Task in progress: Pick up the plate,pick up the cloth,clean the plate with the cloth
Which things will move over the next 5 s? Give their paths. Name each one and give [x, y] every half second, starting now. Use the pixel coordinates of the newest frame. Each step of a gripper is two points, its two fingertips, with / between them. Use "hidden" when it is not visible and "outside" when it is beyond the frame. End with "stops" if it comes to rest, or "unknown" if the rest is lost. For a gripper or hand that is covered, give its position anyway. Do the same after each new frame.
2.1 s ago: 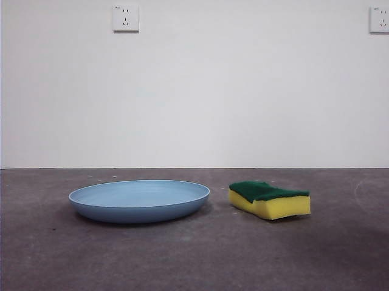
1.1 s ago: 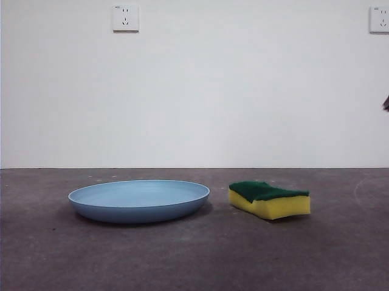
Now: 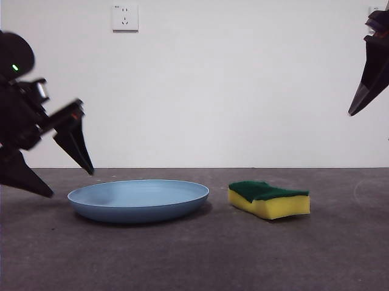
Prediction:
blue plate: [139, 201] [139, 199] [131, 137] [108, 114] [130, 146] [190, 167] [211, 158] [211, 153] [200, 151] [172, 175] [137, 202]
yellow and green sponge: [269, 200] [269, 200] [269, 200] [267, 200] [247, 168] [230, 144] [229, 159] [228, 139] [248, 143] [182, 113] [218, 72]
left gripper: [92, 174]/[52, 196] [89, 200]/[79, 205] [82, 131]/[69, 128] [59, 102]/[44, 97] [79, 128]/[69, 124] [134, 149]/[125, 146] [152, 142]/[142, 141] [151, 141]/[142, 141] [144, 138]/[136, 139] [118, 158]/[110, 156] [95, 188]/[80, 189]
right gripper: [349, 115]/[388, 139] [347, 114]/[386, 138] [283, 130]/[317, 142] [258, 184]/[281, 187] [250, 164]/[256, 164] [229, 141]/[237, 142] [226, 158]/[234, 159] [227, 139]/[234, 138] [243, 143]/[251, 143] [185, 108]/[193, 112] [222, 64]/[231, 68]

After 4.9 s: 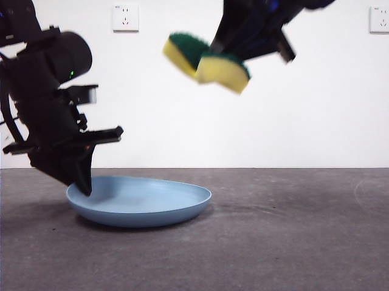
yellow and green sponge: [207, 63] [263, 109] [268, 191] [272, 199] stops
left gripper: [88, 195]/[81, 195] [121, 161]/[74, 166] [109, 18]/[62, 40] [96, 17]/[48, 38] [94, 0]/[48, 5] outside outside outside outside outside outside
right gripper: [211, 53]/[220, 59] [265, 106]/[272, 106] [261, 189]/[270, 190] [254, 172]/[289, 174] [258, 0]/[295, 27] outside outside outside outside outside outside

